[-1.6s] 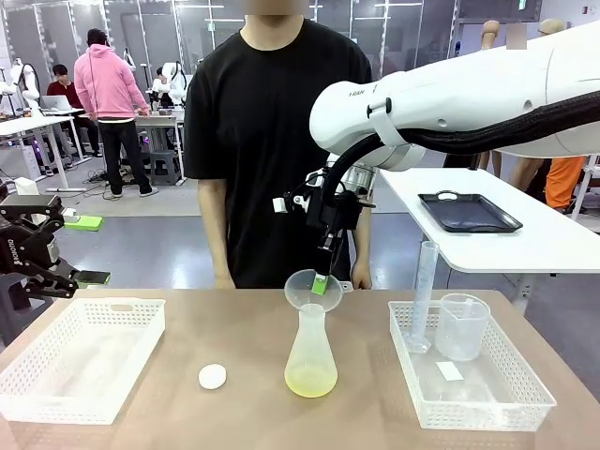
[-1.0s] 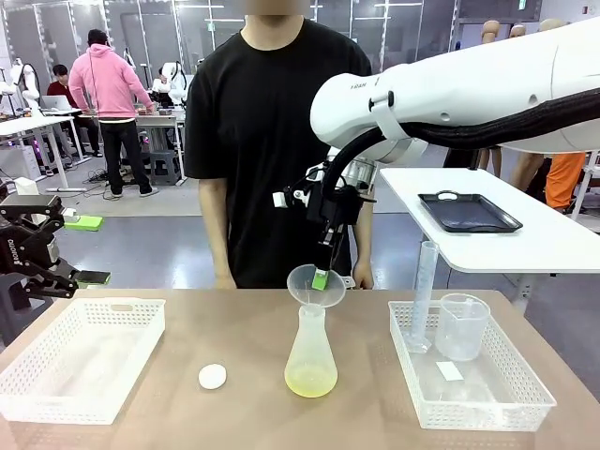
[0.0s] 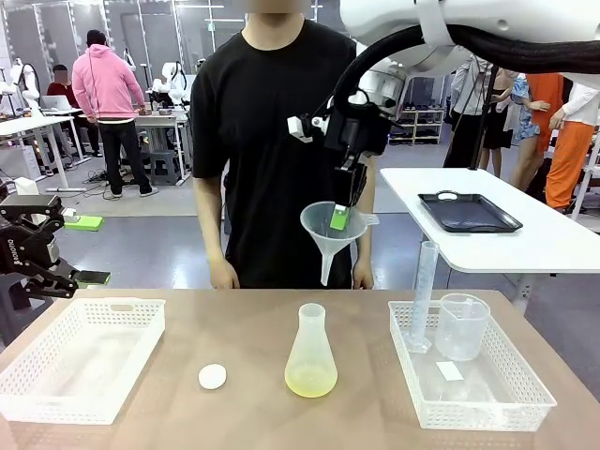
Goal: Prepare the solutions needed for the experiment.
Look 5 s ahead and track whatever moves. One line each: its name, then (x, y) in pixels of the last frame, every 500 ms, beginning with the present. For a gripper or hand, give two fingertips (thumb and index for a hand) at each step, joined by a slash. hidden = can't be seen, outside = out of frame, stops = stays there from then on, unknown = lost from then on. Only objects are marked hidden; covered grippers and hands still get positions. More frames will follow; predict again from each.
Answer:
translucent plastic funnel: (334, 234) (382, 246) (431, 258) (469, 273) (461, 321) (452, 368) (456, 370) stops
conical flask with yellow liquid: (311, 355) (309, 348) (307, 341) (307, 326) (302, 302) (291, 275) (294, 272) (296, 273) (293, 271) (288, 267) (282, 262)
white round cap: (213, 377) (213, 377) (213, 377) (213, 377) (213, 377) (213, 377) (213, 377) (259, 265) (272, 233) (275, 227) (278, 222)
hand on the left: (237, 287)/(231, 299) (262, 287)/(256, 304) (287, 286)/(281, 309) (306, 276)/(305, 301) (301, 253)/(303, 275) (288, 233)/(293, 250) (242, 331)/(228, 357) (259, 250)/(262, 274) (269, 221)/(273, 240) (272, 219)/(271, 232) (276, 216)/(277, 229)
hand on the right: (356, 288)/(364, 294) (364, 287)/(371, 293) (371, 286)/(378, 292) (380, 287)/(386, 292) (362, 272)/(365, 281) (309, 241)/(307, 263) (303, 233)/(300, 253) (304, 233)/(301, 253) (299, 232)/(295, 249) (292, 230)/(287, 244) (286, 228)/(279, 240)
robot's right gripper: (336, 228)/(336, 228) (391, 220)/(391, 220) (468, 244)/(467, 243) (474, 276)/(473, 276) (474, 321)/(474, 321) (481, 339)/(474, 338) (490, 340)/(469, 338) (494, 339)/(467, 337) (494, 339)/(467, 337) (488, 330)/(460, 326) (474, 270)/(447, 250)

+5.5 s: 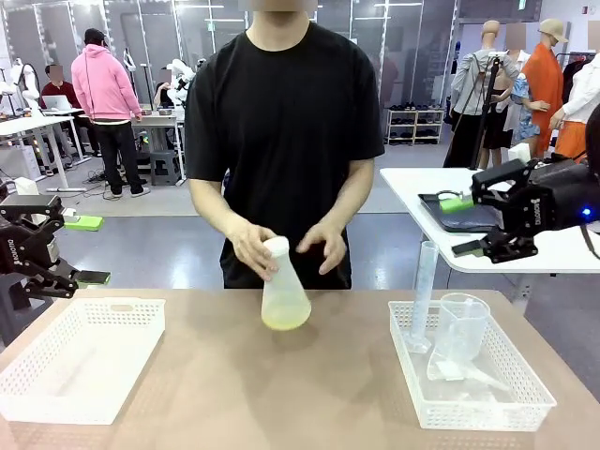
translucent plastic funnel: (457, 368) (457, 368) (457, 368) (457, 368) (457, 368) (457, 368) (456, 359) (454, 344) (448, 275) (447, 215) (462, 201)
conical flask with yellow liquid: (284, 289) (272, 353) stops
white round cap: (276, 247) (269, 310) stops
white perforated basket: (466, 366) (466, 366) (466, 366) (466, 366) (466, 366) (466, 366) (464, 356) (462, 341) (448, 272) (442, 212) (457, 197)
clear graduated cylinder: (422, 298) (422, 298) (422, 298) (422, 298) (422, 298) (422, 298) (421, 290) (419, 276) (413, 226) (413, 181) (432, 170)
translucent plastic beaker: (461, 327) (461, 327) (461, 327) (461, 327) (461, 327) (461, 327) (461, 319) (460, 306) (445, 251) (437, 200) (453, 186)
small white paper square: (450, 371) (450, 371) (450, 371) (450, 371) (450, 371) (450, 371) (448, 362) (446, 347) hidden hidden hidden
hand on the left: (277, 237)/(271, 257) (278, 301)/(262, 322) (262, 280)/(260, 289) (278, 269)/(284, 273) (321, 276)/(328, 283) (396, 311)/(405, 325) (437, 335)/(445, 351) (455, 351)/(463, 366) (449, 281)/(454, 291) (449, 213)/(451, 218) (464, 197)/(467, 203)
hand on the right: (299, 250)/(321, 272) (346, 265)/(352, 271) (337, 264)/(341, 270) (338, 261)/(342, 267) (355, 259)/(357, 266) (391, 262)/(386, 271) (413, 266)/(411, 276) (426, 271)/(432, 279) (416, 226)/(426, 233) (409, 181)/(421, 187) (424, 171)/(434, 176)
robot's left gripper: (102, 226)/(109, 276) (102, 226)/(109, 276) (102, 226)/(109, 276) (102, 226)/(109, 276) (102, 226)/(109, 276) (112, 219)/(124, 247) (154, 230)/(162, 235) (155, 231)/(162, 236) (194, 241)/(202, 227) (210, 283)/(224, 248) (210, 285)/(224, 250)
robot's right gripper: (452, 251)/(441, 209) (450, 235)/(454, 185) stops

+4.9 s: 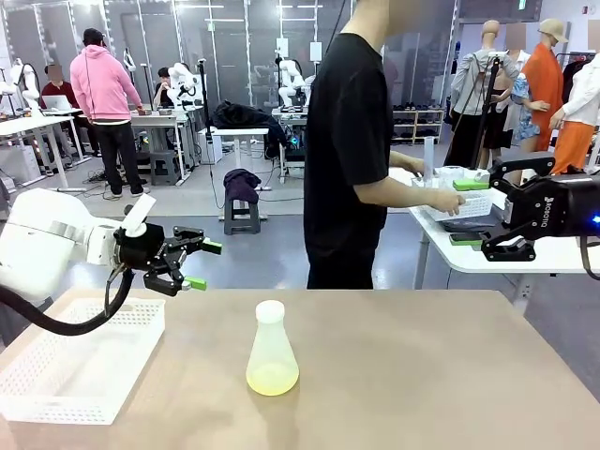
translucent plastic funnel: (459, 200) (473, 207) stops
conical flask with yellow liquid: (272, 353) (272, 353) (272, 353) (272, 353) (272, 353) (272, 353) (272, 353) (271, 355) (272, 353) (273, 317) (248, 255)
white round cap: (270, 310) (270, 310) (270, 310) (270, 310) (270, 310) (270, 310) (270, 310) (269, 311) (269, 309) (271, 272) (241, 210)
white perforated basket: (454, 196) (472, 203) stops
clear graduated cylinder: (428, 169) (446, 175) stops
translucent plastic beaker: (450, 185) (465, 189) stops
hand on the left: (461, 197)/(464, 202) (476, 200)/(479, 207) (476, 202)/(479, 209) (475, 204)/(478, 211) (478, 210)/(481, 217) (482, 217)/(485, 225) (482, 222)/(485, 229) stops
hand on the right: (420, 170)/(430, 175) (441, 176)/(449, 181) (439, 177)/(447, 181) (437, 178)/(446, 182) outside outside outside outside outside outside outside
robot's left gripper: (209, 284)/(223, 249) (241, 297)/(256, 262) (243, 329)/(266, 296) (255, 342)/(281, 313) (261, 344)/(290, 317) (270, 342)/(298, 314) (273, 346)/(299, 322) (286, 340)/(298, 330) (293, 335)/(300, 329) (297, 298)/(303, 293) (267, 220)/(273, 216)

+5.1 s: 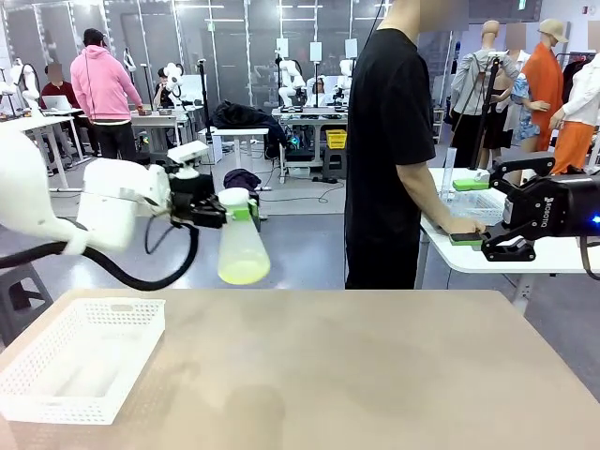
conical flask with yellow liquid: (242, 242) (152, 214) (107, 240) (87, 285) (87, 319) (93, 340) (94, 345) stops
white round cap: (233, 197) (140, 171) (90, 198) (66, 242) (68, 277) (79, 299) (82, 303) stops
robot's left gripper: (254, 210)/(260, 206) (171, 186)/(176, 181) (119, 212)/(123, 208) (94, 255)/(98, 249) (96, 292)/(102, 286) (108, 319)/(113, 312) (104, 327)/(114, 313) (91, 337)/(113, 309) (75, 337)/(97, 308) stops

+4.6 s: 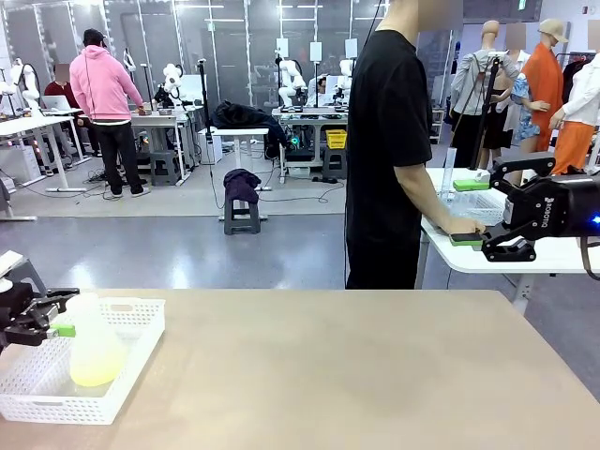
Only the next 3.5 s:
robot's left gripper: (73, 336)/(94, 306) (70, 336)/(92, 306) (17, 307)/(37, 281) (31, 275)/(47, 275) (31, 275)/(47, 275) (34, 269)/(49, 275) outside/(26, 253) (3, 221)/(25, 262)

